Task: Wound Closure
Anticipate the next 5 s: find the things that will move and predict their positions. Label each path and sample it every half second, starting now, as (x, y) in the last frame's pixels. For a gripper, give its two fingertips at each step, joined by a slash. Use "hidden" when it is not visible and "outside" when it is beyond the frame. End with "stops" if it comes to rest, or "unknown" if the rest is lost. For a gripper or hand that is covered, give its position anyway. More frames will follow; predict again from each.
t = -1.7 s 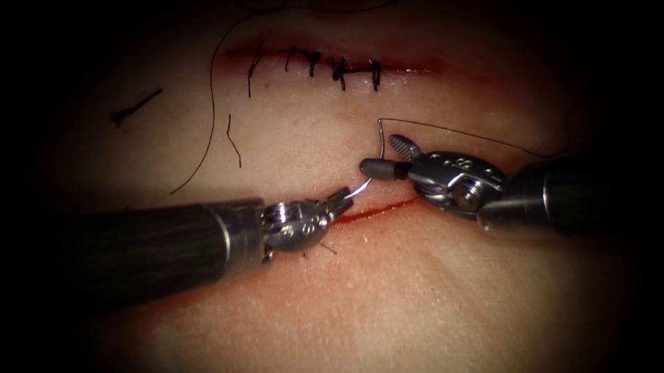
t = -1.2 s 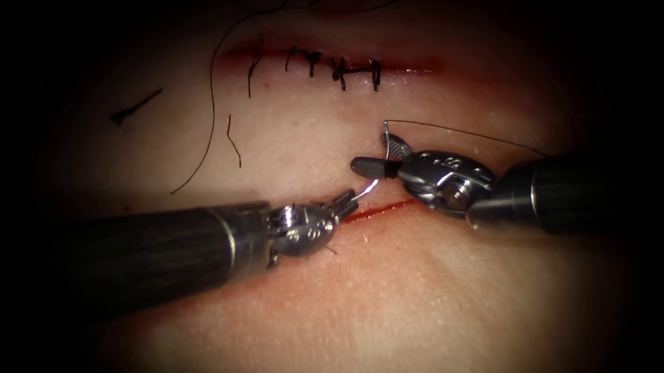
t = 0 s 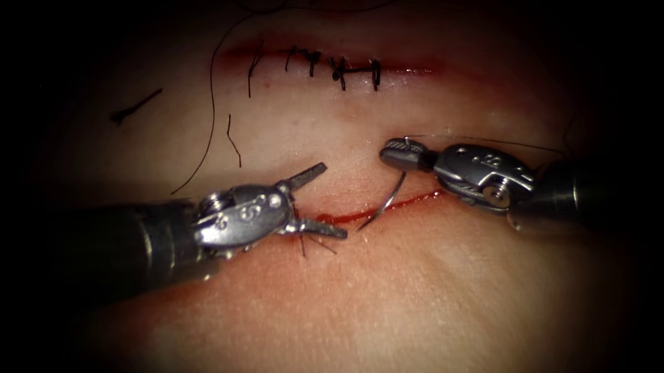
curved suture needle: (393, 190) (383, 204) (367, 202) (347, 182) (338, 179) (332, 181) (326, 188) (328, 191) (333, 189) (336, 193) (343, 211)
black suture thread: (539, 140) (530, 126) (509, 105) (477, 80) (458, 70) (450, 77) (447, 82) (450, 85) (453, 84) (457, 87) (462, 96)
left gripper: (325, 166)/(345, 235) (310, 180)/(329, 246) (312, 211)/(327, 270) (328, 251)/(340, 302) (331, 259)/(342, 307) (330, 260)/(341, 309) (328, 260)/(340, 309) (326, 260)/(337, 309) (324, 261)/(335, 310) (321, 261)/(332, 310) (318, 260)/(329, 308)
right gripper: (385, 145)/(380, 154) (367, 164)/(365, 177) (343, 165)/(344, 181) (319, 150)/(322, 166) (310, 157)/(314, 171) (303, 167)/(307, 180) (297, 175)/(301, 186) (299, 179)/(303, 190) (305, 176)/(309, 188) (307, 181)/(311, 192) (316, 201)/(320, 212)

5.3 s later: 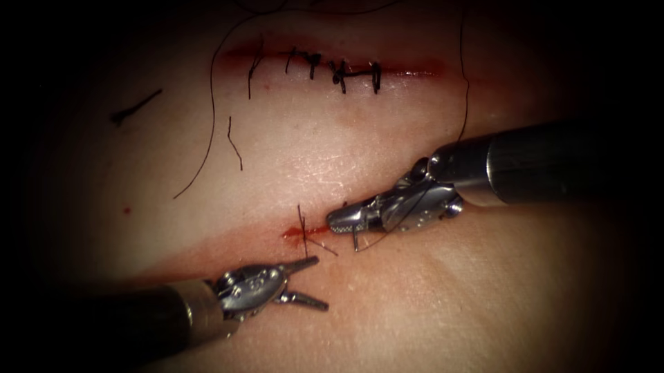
curved suture needle: (353, 228) (345, 231) (340, 237) (343, 242) (343, 232) (342, 214) (342, 200) (342, 191) (342, 182) (340, 177) (340, 175)
black suture thread: (466, 104) (459, 104) (445, 104) (442, 106) (446, 99) (454, 86) (456, 71) (454, 61) (449, 52) (447, 47) (445, 46)
right gripper: (327, 218)/(331, 228) (322, 224)/(326, 234) (315, 229)/(320, 240) (318, 235)/(323, 246) (319, 225)/(323, 237) (318, 204)/(322, 216) (317, 189)/(322, 202) (318, 180)/(322, 194) (318, 171)/(322, 185) (316, 163)/(321, 177) (316, 158)/(320, 171)

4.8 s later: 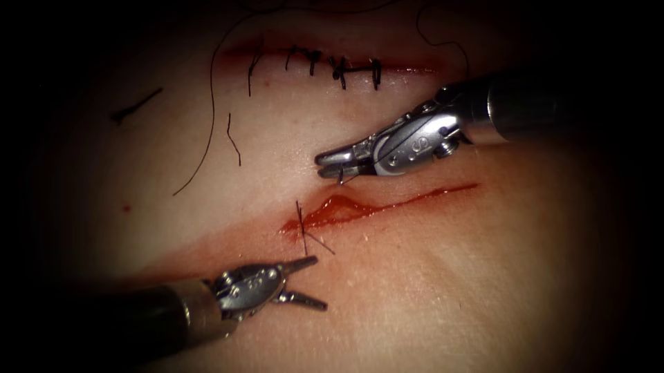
curved suture needle: (340, 174) (339, 177) (342, 182) (343, 183) (343, 184) (342, 187) (342, 191) (339, 201) (337, 210) (338, 224) (337, 224)
black suture thread: (446, 46) (443, 46) (434, 59) (431, 64) (430, 66) (429, 67) (426, 68) (419, 68) (411, 66) (416, 68) (417, 68)
left gripper: (316, 259)/(326, 308) (316, 260)/(326, 309) (318, 259)/(327, 307) (323, 246)/(333, 279) (340, 242)/(343, 253) (343, 246)/(345, 252) (340, 250)/(342, 256) (330, 254)/(331, 261) (330, 254)/(331, 261) (330, 254)/(331, 261) (331, 249)/(336, 269)
right gripper: (316, 160)/(321, 173) (316, 155)/(320, 169) (316, 157)/(320, 171) (316, 157)/(320, 172) (316, 158)/(319, 174) (315, 159)/(319, 175) (315, 161)/(318, 177) (312, 171)/(315, 184) (311, 179)/(314, 190) (313, 198)/(316, 207) (331, 194)/(337, 211)

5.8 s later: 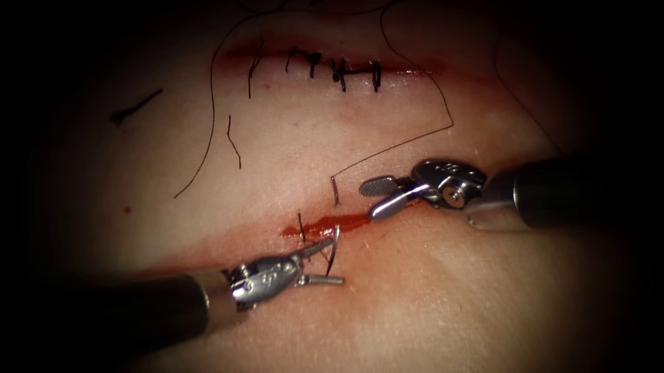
curved suture needle: (336, 225) (338, 217) (339, 214) (347, 245) (341, 256) (312, 200) (295, 135) (306, 132) (329, 162) (347, 186) (348, 192)
black suture thread: (418, 68) (419, 59) (416, 53) (392, 53) (377, 64) (375, 80) stops
left gripper: (332, 240)/(343, 281) (345, 232)/(355, 265) (352, 233)/(357, 252) (361, 265)/(363, 279) (354, 278)/(356, 293) (328, 226)/(333, 242) (314, 163)/(322, 181) (326, 162)/(333, 179) (349, 195)/(354, 210) (367, 222)/(372, 235) (369, 227)/(373, 241)
right gripper: (360, 189)/(370, 217) (359, 200)/(369, 228) (358, 207)/(368, 234) (358, 207)/(367, 234) (358, 211)/(367, 239) (358, 215)/(367, 244) (359, 217)/(368, 247) (361, 203)/(370, 233) (365, 179)/(372, 208) (365, 160)/(370, 189) (349, 164)/(351, 191)

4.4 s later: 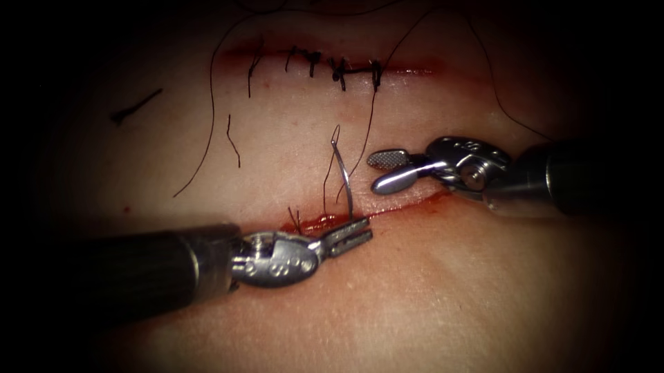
curved suture needle: (347, 185) (348, 191) (349, 195) (350, 198) (350, 200) (356, 200) (362, 202) (358, 204) (347, 201) (341, 197) (334, 199)
left gripper: (367, 221)/(371, 234) (368, 226)/(373, 240) (369, 231)/(373, 245) (368, 234)/(372, 248) (368, 237)/(371, 252) (346, 224)/(357, 264) (329, 237)/(330, 246) (323, 230)/(324, 237) (329, 232)/(330, 238) (326, 227)/(327, 233) (324, 224)/(325, 230)
right gripper: (368, 160)/(373, 189) (352, 163)/(355, 191) (338, 167)/(339, 192) (333, 171)/(334, 188) (327, 175)/(329, 185) (329, 171)/(331, 178) (334, 165)/(336, 175) (329, 168)/(331, 179) (315, 166)/(317, 180) (308, 164)/(310, 179) (302, 169)/(304, 183)

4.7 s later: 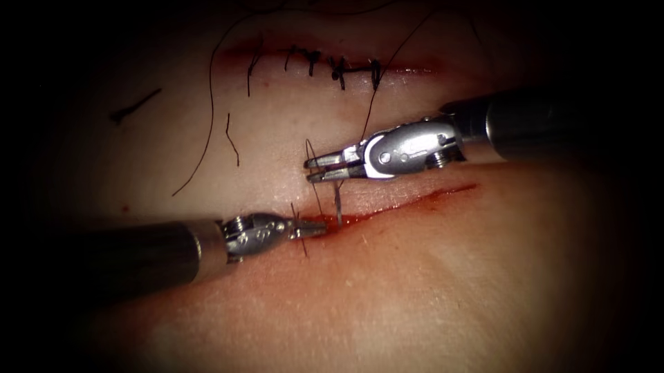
curved suture needle: (338, 196) (332, 201) (326, 205) (321, 210) (322, 214) (326, 218) (320, 212) (317, 230) (320, 227) (322, 224) (324, 221)
black suture thread: (375, 89) (371, 90) (367, 91) (364, 91) (364, 91) (364, 91) (362, 91) (361, 94) (363, 93) stops
left gripper: (325, 225)/(326, 231) (324, 223)/(325, 230) (323, 222)/(324, 228) (322, 221)/(323, 227) (321, 222)/(322, 228) (316, 225)/(317, 231) (315, 227)/(316, 233) (314, 226)/(315, 232) (314, 238)/(315, 245) (314, 251)/(315, 258) (314, 263)/(314, 271)
right gripper: (305, 164)/(307, 178) (299, 173)/(302, 187) (294, 182)/(297, 195) (289, 190)/(293, 203) (291, 195)/(294, 208) (295, 199)/(298, 212) (288, 192)/(292, 204) (286, 212)/(289, 225) (289, 207)/(292, 220) (291, 201)/(294, 214) (294, 195)/(296, 209)

